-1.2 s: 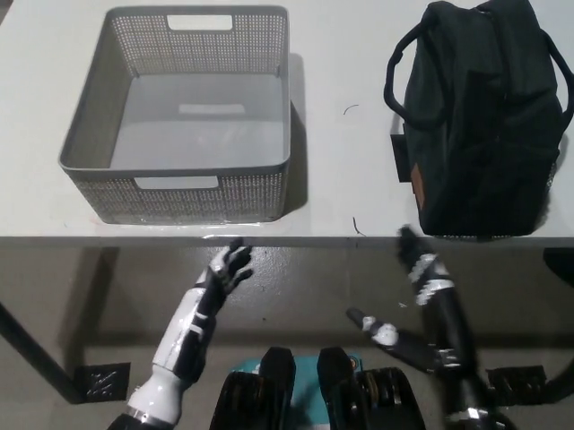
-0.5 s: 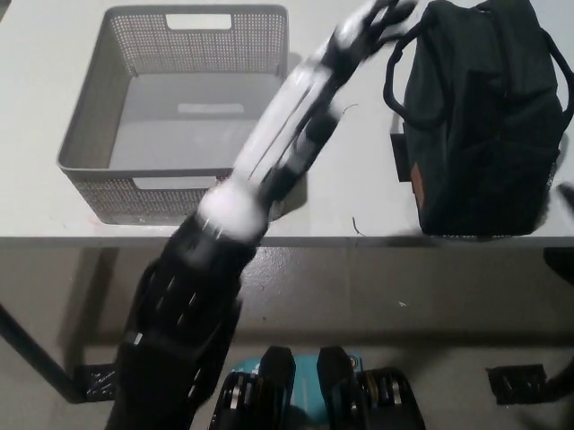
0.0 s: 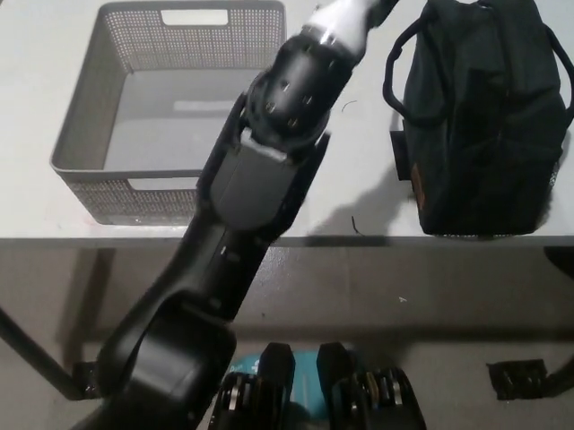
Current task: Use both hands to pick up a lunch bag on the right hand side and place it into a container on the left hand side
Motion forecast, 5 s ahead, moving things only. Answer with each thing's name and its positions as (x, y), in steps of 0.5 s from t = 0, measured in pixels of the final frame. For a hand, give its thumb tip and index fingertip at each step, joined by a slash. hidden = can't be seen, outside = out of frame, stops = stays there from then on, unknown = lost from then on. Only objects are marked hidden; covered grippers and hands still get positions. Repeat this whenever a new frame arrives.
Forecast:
dark green lunch bag: (484, 116) (484, 116) (484, 116) (484, 115) (482, 113) (423, 104) (443, 62) (441, 20) (343, 14) (200, 33) (108, 35)
left robot hand: outside outside outside (393, 24)/(395, 28) (401, 78)/(392, 97) (385, 84)/(380, 97) (404, 34)/(399, 48) outside outside outside outside
right robot hand: outside outside outside outside (549, 112)/(560, 54) (475, 103)/(491, 61) (498, 62)/(522, 19) outside outside outside outside

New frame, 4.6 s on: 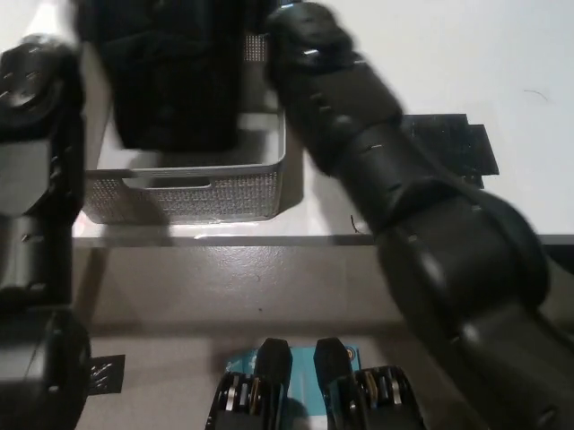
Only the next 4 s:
dark green lunch bag: (172, 38) (92, 34) (163, 77) (198, 78) (205, 81) stops
left robot hand: outside outside outside outside outside (76, 226)/(133, 185) (155, 274)/(198, 241) (222, 314)/(254, 288) (236, 324)/(271, 299)
right robot hand: outside outside (244, 11)/(291, 0) (430, 0)/(480, 0) (462, 51)/(524, 0) (453, 258)/(509, 176) (378, 306)/(428, 229) (314, 348)/(359, 274) (299, 363)/(341, 283)

